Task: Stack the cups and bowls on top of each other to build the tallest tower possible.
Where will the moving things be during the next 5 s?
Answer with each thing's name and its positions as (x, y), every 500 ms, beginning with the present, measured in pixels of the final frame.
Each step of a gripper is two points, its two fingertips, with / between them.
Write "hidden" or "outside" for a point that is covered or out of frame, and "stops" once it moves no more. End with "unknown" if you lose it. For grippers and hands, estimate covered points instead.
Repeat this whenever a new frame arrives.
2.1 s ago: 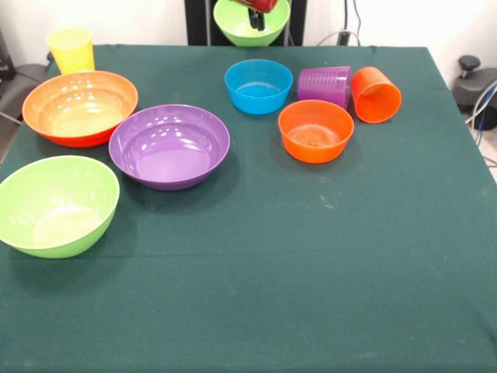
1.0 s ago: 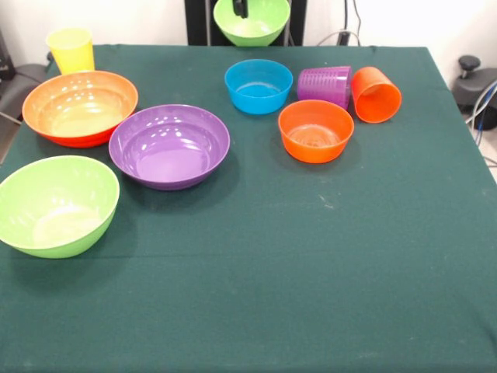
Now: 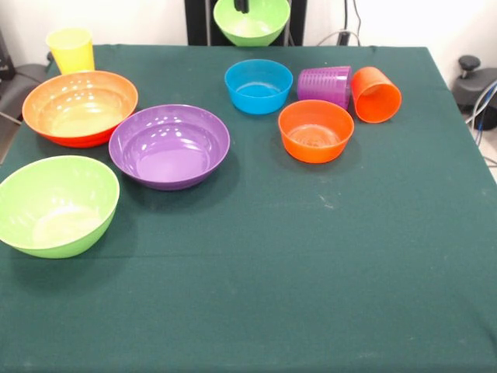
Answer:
black robot gripper: (238, 10)/(245, 12) (233, 15)/(240, 18) (224, 31)/(230, 34) (214, 51)/(220, 54) (208, 56)/(215, 60) (196, 50)/(203, 54) (180, 37)/(186, 41) (176, 30)/(182, 34) (178, 28)/(184, 33) (178, 29)/(184, 33) (179, 33)/(185, 37)

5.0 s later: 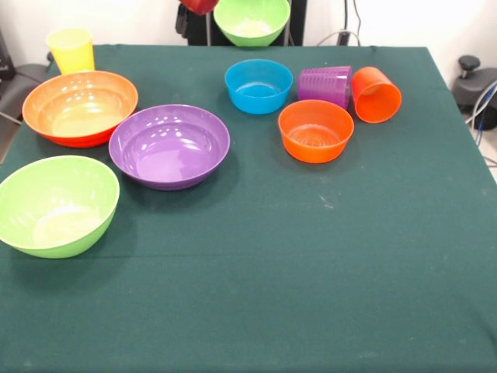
black robot gripper: (179, 33)/(185, 37) (179, 37)/(186, 41) (202, 37)/(208, 42) (230, 46)/(237, 49) (229, 45)/(235, 49) (210, 37)/(217, 41) outside outside outside outside outside

